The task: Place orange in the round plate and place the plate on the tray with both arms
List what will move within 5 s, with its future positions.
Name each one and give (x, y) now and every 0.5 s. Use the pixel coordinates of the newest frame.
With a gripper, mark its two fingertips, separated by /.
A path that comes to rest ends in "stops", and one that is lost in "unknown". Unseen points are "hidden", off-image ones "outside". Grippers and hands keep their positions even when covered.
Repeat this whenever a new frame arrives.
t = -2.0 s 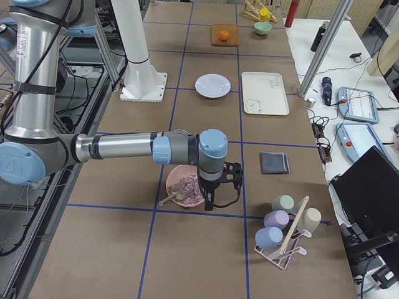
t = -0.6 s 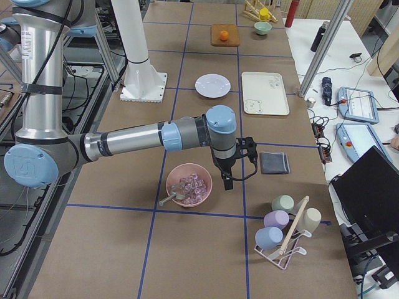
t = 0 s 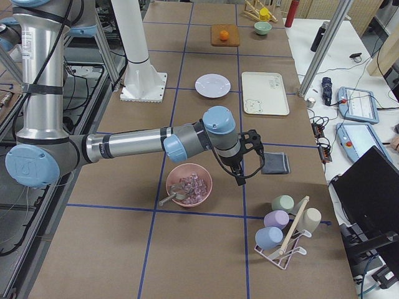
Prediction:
orange: (224, 35) (224, 35) (224, 35) (224, 35) (224, 35) (224, 35) (223, 43) (222, 51) (221, 60) hidden hidden
robot's left gripper: outside outside/(231, 4) (227, 17)/(225, 22) (223, 27)/(222, 32) (223, 31)/(222, 37) (225, 36)/(224, 41) (227, 36)/(225, 41) (233, 41)/(232, 45) (223, 58)/(224, 64) (213, 76)/(214, 83) (212, 82)/(213, 88)
robot's right gripper: (234, 162)/(242, 182) (236, 136)/(240, 156) (228, 126)/(228, 143) (224, 128)/(223, 143) (224, 129)/(224, 144) (224, 129)/(223, 145) (224, 128)/(224, 144) (225, 126)/(225, 141) (228, 115)/(227, 130) (230, 104)/(225, 119) (227, 102)/(222, 117)

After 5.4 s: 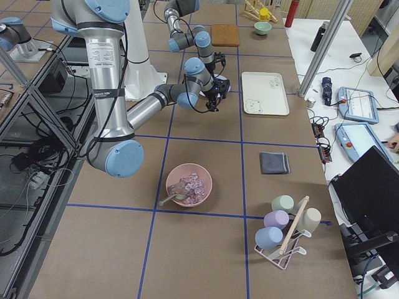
orange: hidden hidden hidden (214, 87) (214, 87) (214, 87) (215, 86) (216, 86) (219, 86) (225, 87) (234, 82)
white round plate: (213, 86) (213, 86) (213, 86) (213, 86) (213, 86) (213, 86) (214, 85) (216, 84) (217, 84) (220, 83) (229, 79)
robot's left gripper: (213, 80)/(214, 88) (224, 63)/(224, 71) (238, 36)/(236, 44) (242, 11)/(240, 18) outside outside stops
robot's right gripper: (223, 96)/(218, 111) (218, 90)/(211, 104) (214, 84)/(205, 97) (212, 80)/(203, 93) (211, 82)/(202, 93) (209, 85)/(202, 95) (210, 89)/(202, 98) (210, 91)/(204, 99) (211, 91)/(208, 94) (215, 89)/(214, 91) (221, 85)/(220, 86)

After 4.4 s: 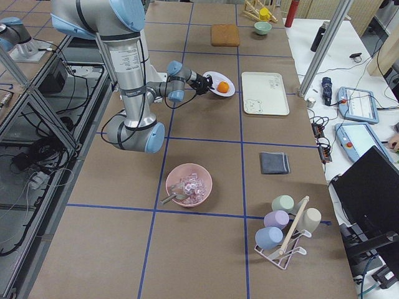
orange: (223, 87) (233, 83) (242, 78) (255, 82) (265, 85) stops
white round plate: (219, 84) (228, 80) (236, 76) (250, 80) (260, 84) (262, 86) (264, 89) stops
robot's right gripper: (214, 90)/(213, 92) (220, 85)/(220, 86) (231, 83)/(230, 84) (250, 87)/(249, 88) (257, 87)/(256, 89) (259, 89)/(258, 90) (260, 87)/(253, 98) (262, 97)/(258, 109) (268, 115)/(270, 128) (267, 151)/(276, 167) (240, 191)/(248, 212)

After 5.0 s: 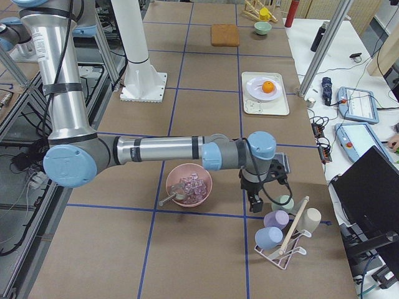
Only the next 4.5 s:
robot's right gripper: (240, 191)/(248, 212) (224, 192)/(229, 213) (226, 188)/(228, 209) (224, 186)/(226, 208) (221, 188)/(223, 210) (220, 189)/(222, 211) (219, 190)/(220, 212) (219, 190)/(220, 212) (220, 188)/(222, 210) (223, 190)/(225, 211)

